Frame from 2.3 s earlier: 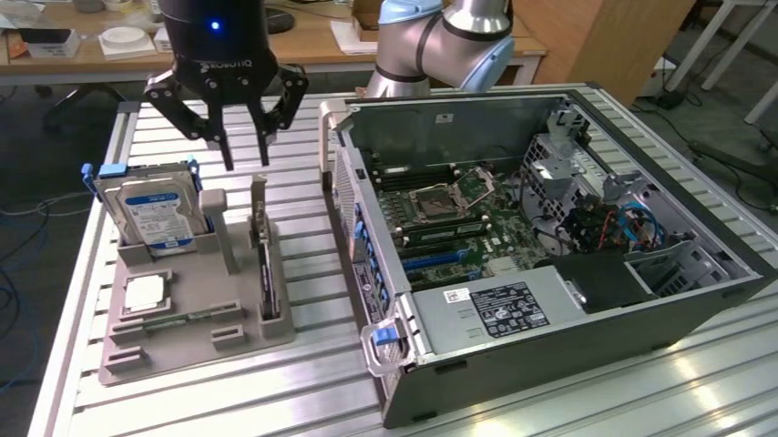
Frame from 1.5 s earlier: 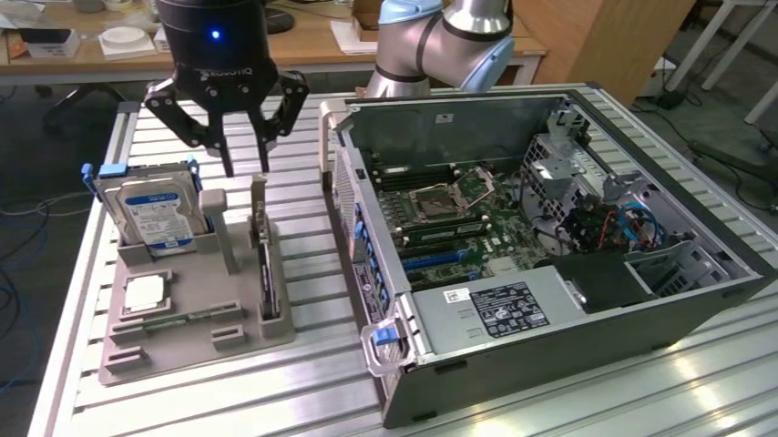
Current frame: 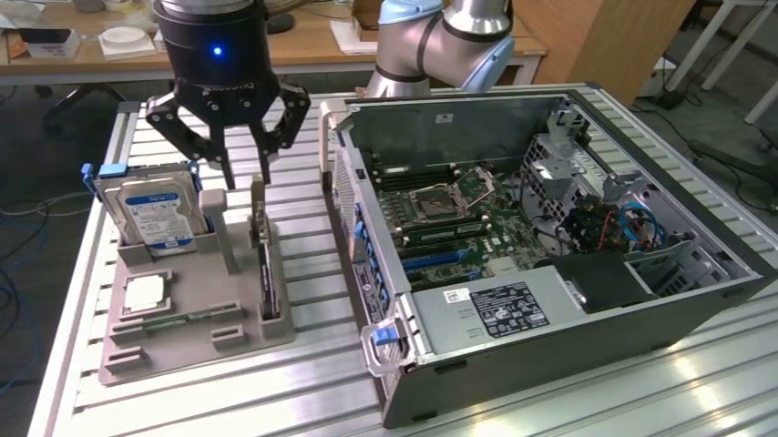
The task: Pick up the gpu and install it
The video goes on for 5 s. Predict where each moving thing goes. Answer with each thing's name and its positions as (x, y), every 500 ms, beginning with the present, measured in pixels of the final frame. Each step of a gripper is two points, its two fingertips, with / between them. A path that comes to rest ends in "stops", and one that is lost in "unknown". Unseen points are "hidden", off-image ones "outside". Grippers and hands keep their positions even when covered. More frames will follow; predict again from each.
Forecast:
gripper: (265, 184)/(234, 189) (265, 187)/(234, 192) (266, 189)/(235, 194) (266, 192)/(235, 196) (266, 194)/(235, 199) (267, 196)/(235, 201) (267, 199)/(236, 204) (267, 201)/(236, 206) (268, 203)/(237, 208) stops

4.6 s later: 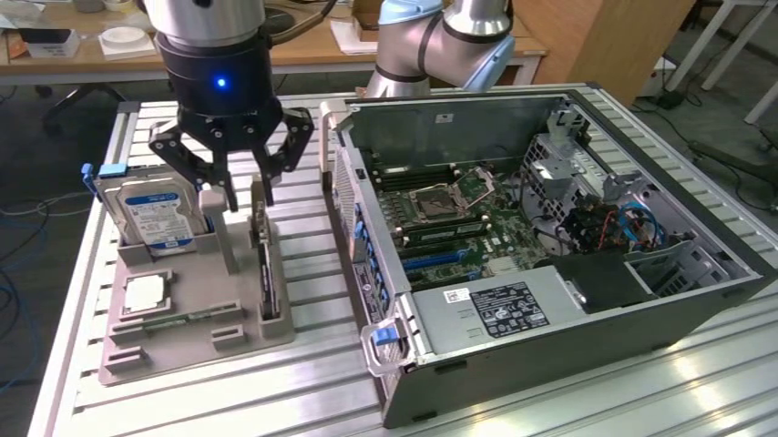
gripper: (268, 206)/(237, 211) (268, 208)/(237, 213) (269, 209)/(237, 215) (269, 211)/(238, 217) (269, 213)/(238, 219) (269, 215)/(238, 220) (270, 217)/(239, 222) stops

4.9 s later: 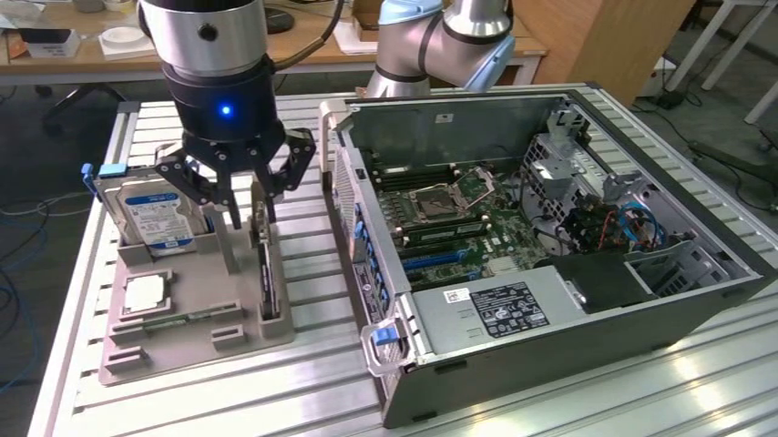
gripper: (270, 222)/(240, 228) (271, 224)/(240, 229) (271, 225)/(240, 230) (271, 226)/(241, 230) (271, 228)/(241, 232) (272, 231)/(242, 235) (272, 233)/(242, 237) (272, 234)/(242, 238) (272, 235)/(242, 239) (270, 240)/(241, 244) (271, 242)/(242, 246)

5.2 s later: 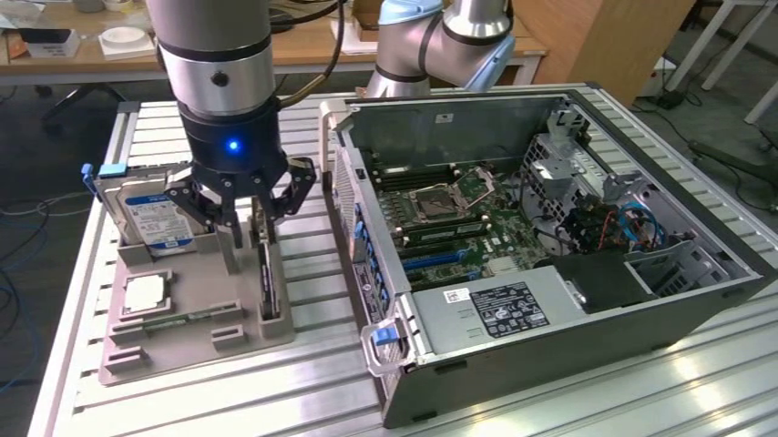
gripper: (271, 242)/(242, 246) (272, 242)/(243, 247) (272, 245)/(244, 249) (273, 248)/(244, 252) (273, 250)/(245, 255) (275, 253)/(247, 257) (277, 254)/(249, 259) stops

